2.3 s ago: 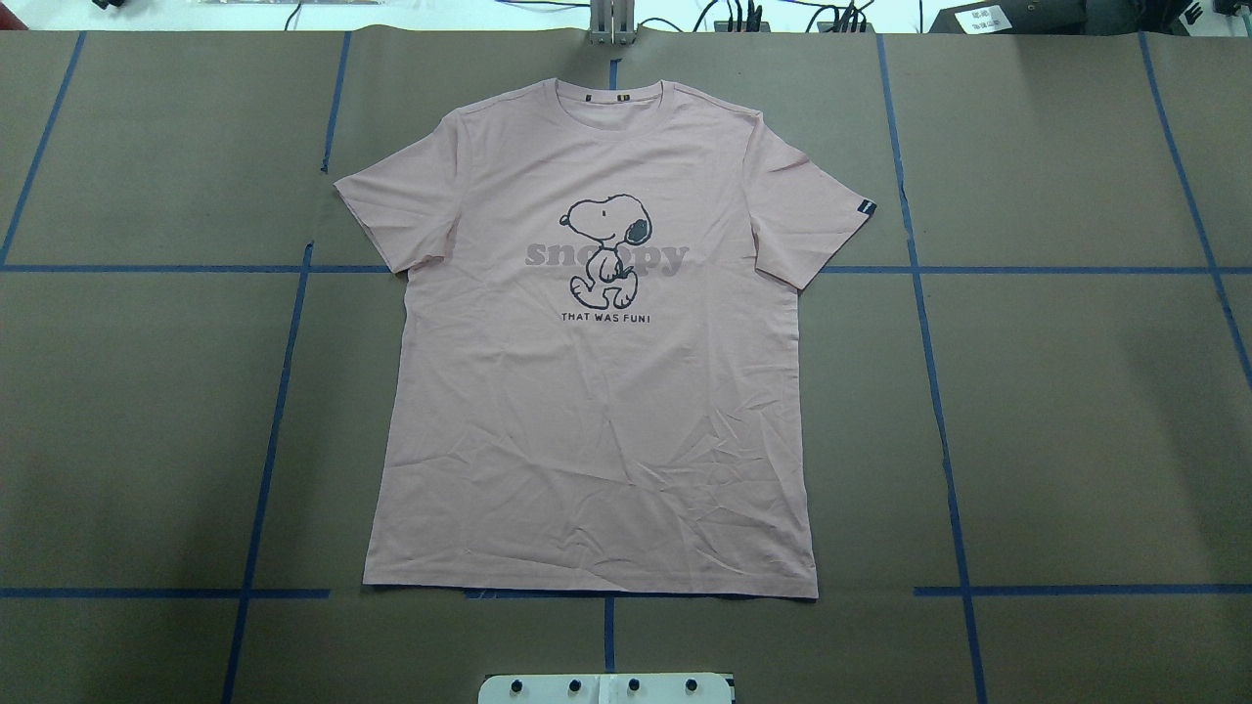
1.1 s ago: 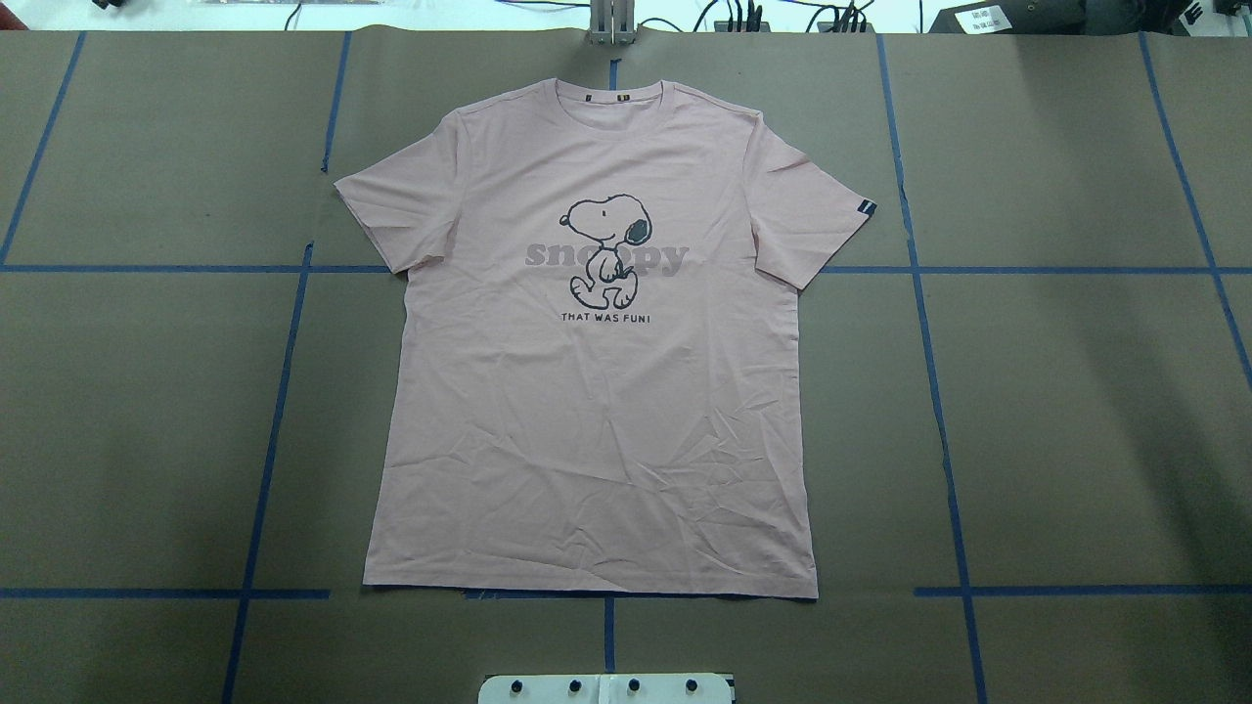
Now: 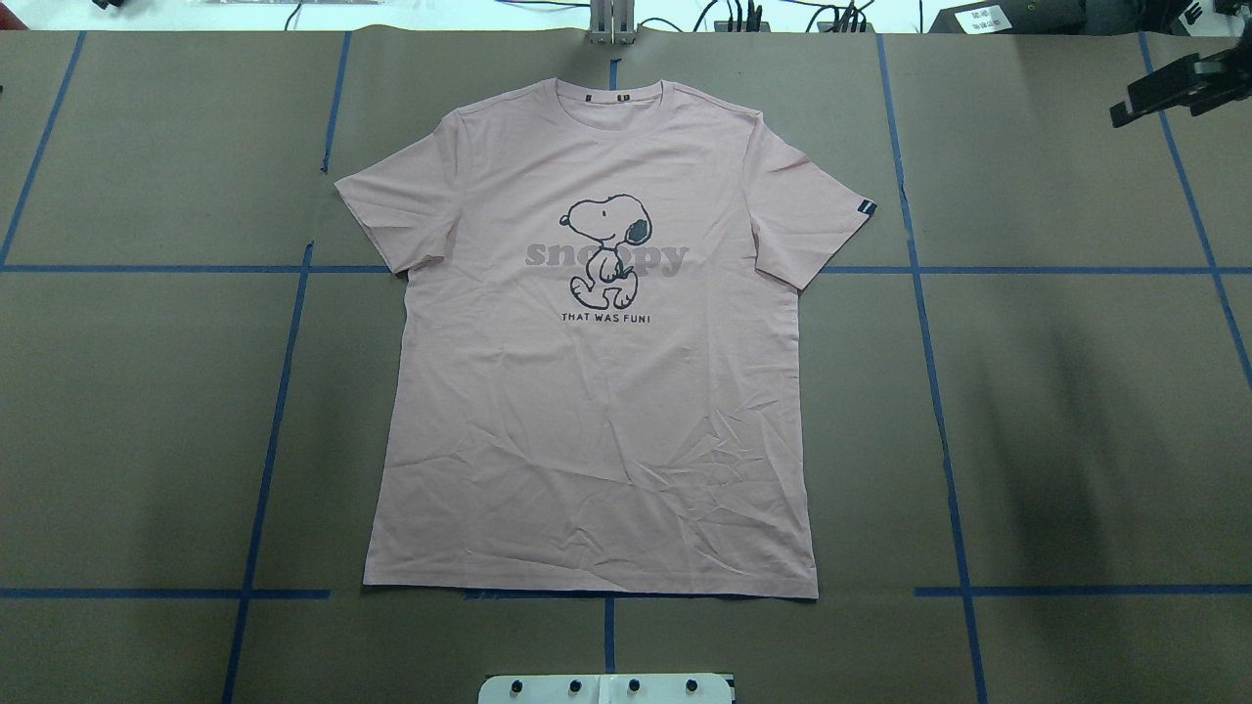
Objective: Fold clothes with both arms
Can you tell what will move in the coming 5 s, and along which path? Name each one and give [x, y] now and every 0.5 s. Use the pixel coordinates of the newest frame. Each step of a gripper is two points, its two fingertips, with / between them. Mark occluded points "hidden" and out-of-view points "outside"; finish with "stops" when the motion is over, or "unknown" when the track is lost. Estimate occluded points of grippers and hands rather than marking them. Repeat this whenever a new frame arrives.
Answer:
robot's left gripper: outside outside/[47, 114] outside/[51, 114] outside/[52, 115] outside/[52, 115] outside/[51, 117] outside/[51, 117] outside/[51, 117] outside/[51, 117] outside/[51, 116] [6, 83]/[62, 123]
robot's right gripper: [1112, 122]/[1183, 111] [934, 147]/[992, 147] [867, 174]/[913, 174] [847, 199]/[887, 198] [845, 201]/[883, 201] [846, 206]/[881, 206] [852, 209]/[874, 209] [847, 199]/[848, 199] [775, 158]/[776, 158] [702, 170]/[703, 170] [666, 157]/[715, 162]

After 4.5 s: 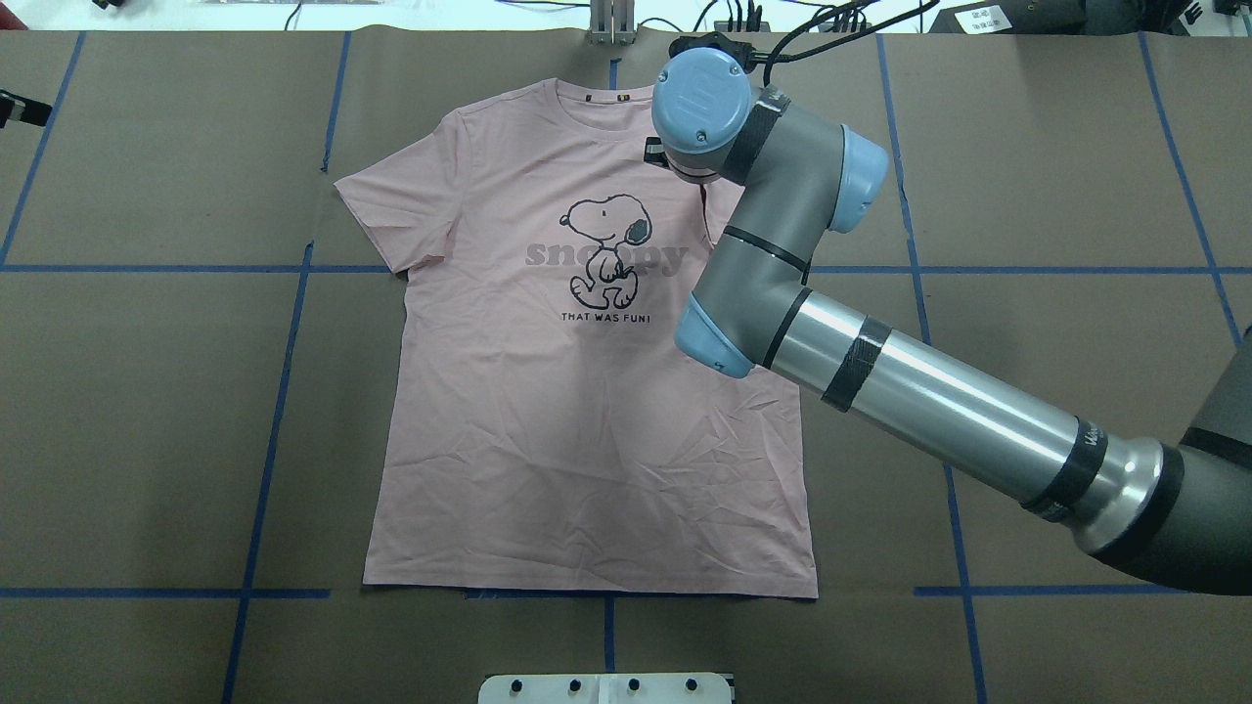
robot's left gripper: outside/[51, 116] [9, 86]/[66, 125] [117, 111]/[181, 129] [240, 142]/[287, 147] [303, 172]/[340, 175] [331, 182]/[364, 184] [342, 185]/[362, 186] [356, 189]/[357, 189] [372, 178]/[372, 178] [443, 153]/[444, 153] [506, 171]/[506, 171]
robot's right gripper: [699, 171]/[701, 171] [663, 153]/[719, 158] [780, 114]/[851, 110] [907, 131]/[976, 122] [916, 134]/[985, 124] stops

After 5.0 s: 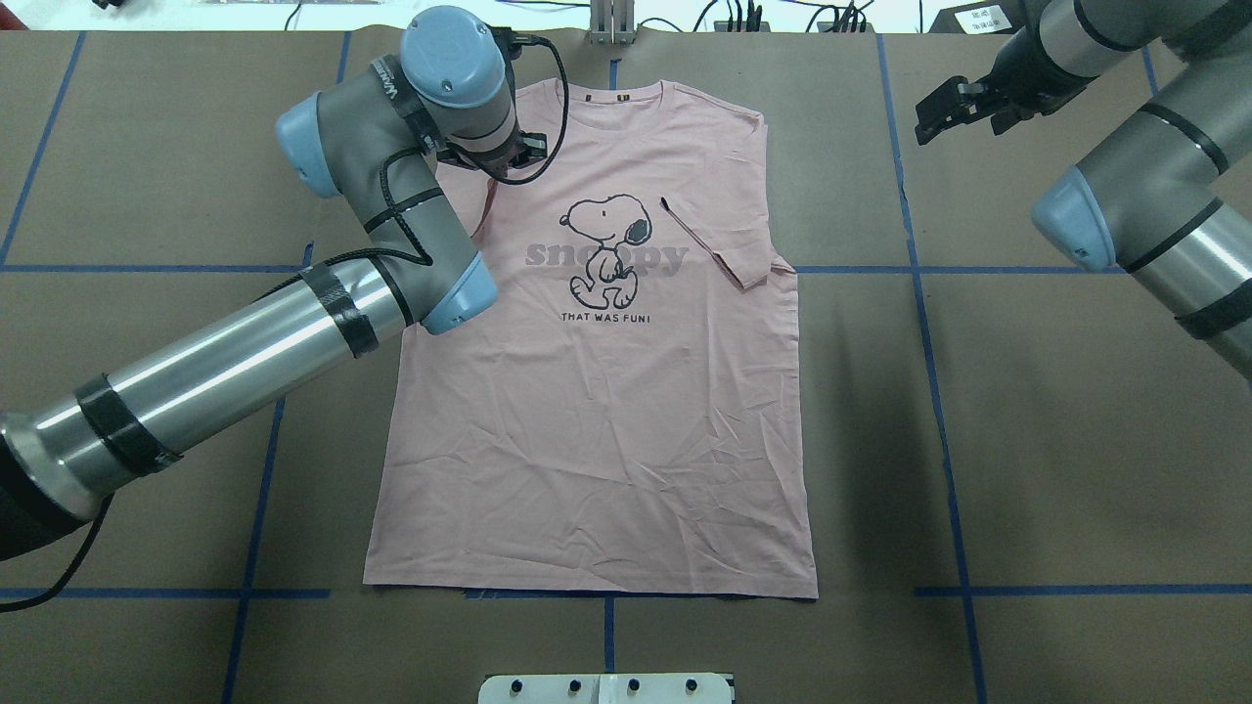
robot's left gripper: [504, 170]/[504, 170] [513, 172]/[541, 171] [467, 205]/[538, 204] [432, 323]/[504, 323] [407, 464]/[476, 450] [389, 541]/[431, 529] [361, 564]/[404, 552] [363, 575]/[399, 566] [378, 571]/[385, 569] stops
robot's right gripper: [919, 139]/[988, 130] [899, 144]/[970, 137] [805, 226]/[879, 229] [801, 390]/[878, 405] [788, 483]/[860, 507] [781, 515]/[844, 540] [780, 517]/[842, 542] [779, 519]/[842, 544] [779, 526]/[843, 550] [775, 540]/[848, 567] [778, 571]/[834, 597]

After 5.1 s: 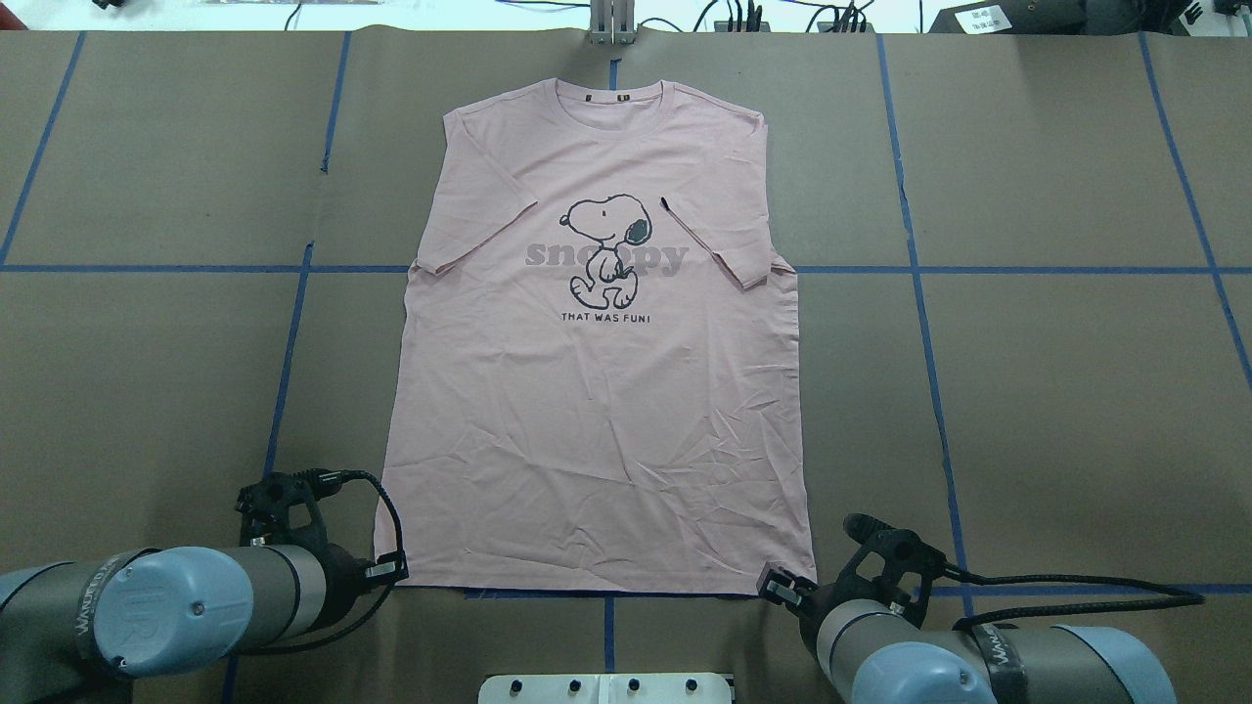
pink Snoopy T-shirt: [599, 350] [599, 350] [599, 350] [599, 350] [599, 350] [591, 389] [581, 442] [572, 475] [565, 420] [562, 393] [555, 371]
robot's left gripper: [385, 570]/[387, 570] [386, 571]/[388, 570] [386, 571]/[388, 570] [386, 571]/[388, 571] [387, 573]/[389, 573] [392, 576]/[393, 576] [364, 621]/[366, 621] [317, 639]/[320, 639] [342, 544]/[345, 544] [335, 399]/[337, 399] [335, 274]/[337, 274]
robot's right gripper: [779, 576]/[833, 603] [785, 582]/[831, 606] [788, 575]/[827, 595] [782, 574]/[808, 588] [799, 570]/[799, 570] [819, 558]/[819, 558] [846, 557]/[846, 557] [890, 575]/[890, 575] [826, 470]/[826, 470] [746, 313]/[746, 313] [717, 229]/[717, 229]

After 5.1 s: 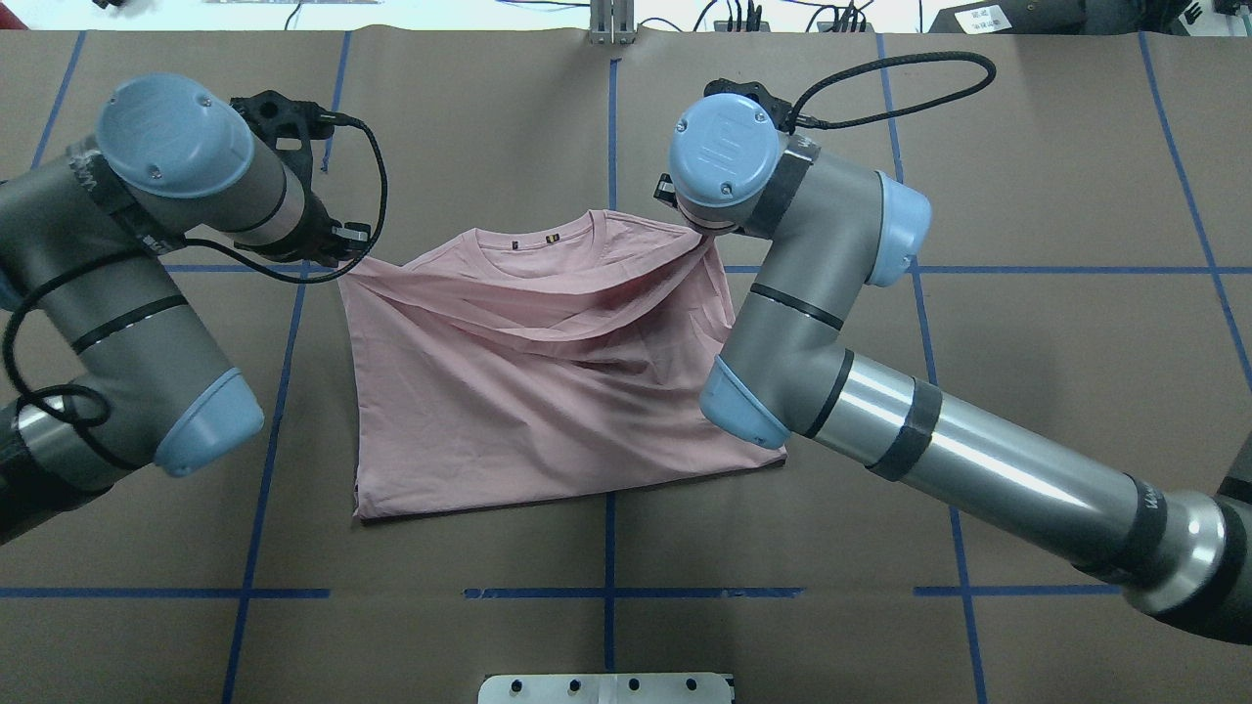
pink Snoopy T-shirt: [554, 366] [551, 361] [548, 355] [548, 354] [548, 354] [548, 354] [548, 354] [544, 348] [514, 319] [473, 273] [448, 250]
robot's left gripper: [334, 258]/[336, 258] [306, 225]/[346, 233] [269, 245]/[341, 260] [297, 373]/[366, 373] [336, 449]/[388, 447] [345, 476]/[392, 475] [367, 484]/[377, 483] [352, 461]/[353, 461] [307, 316]/[308, 316] [307, 167]/[308, 168] [289, 111]/[306, 117]
robot's right gripper: [710, 220]/[710, 220] [689, 185]/[725, 192] [689, 173]/[761, 181] [713, 183]/[788, 192] [716, 183]/[791, 192] [716, 183]/[792, 191] [717, 183]/[792, 191] [712, 186]/[787, 195] [711, 189]/[787, 197] [712, 193]/[787, 201] [704, 197]/[779, 207]

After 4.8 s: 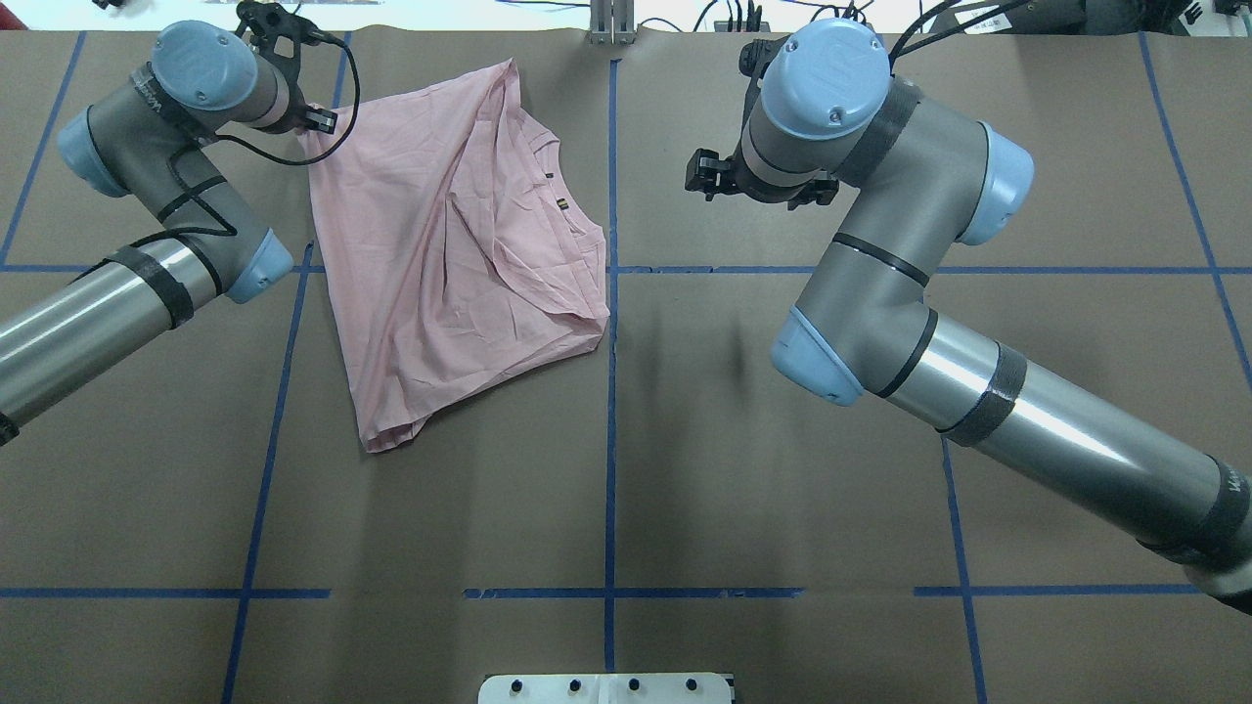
pink Snoopy T-shirt: [450, 250] [446, 248] [446, 248] [446, 248] [446, 248] [446, 248] [447, 249] [449, 250] [477, 278] [522, 322] [567, 367]
robot's left gripper: [305, 120]/[311, 122] [242, 85]/[298, 105] [231, 79]/[294, 102] [232, 79]/[295, 102] [228, 84]/[291, 107] [228, 84]/[291, 107] [229, 84]/[292, 107] [221, 87]/[284, 111] [222, 97]/[285, 120] stops
robot's right gripper: [710, 195]/[785, 203] [666, 222]/[738, 239] [581, 239]/[637, 265] [556, 270]/[604, 293] [558, 301]/[599, 319] [564, 317]/[606, 335] [571, 327]/[603, 342] [581, 326]/[584, 328] [625, 324]/[628, 326] [693, 417]/[697, 419] [678, 507]/[685, 510]

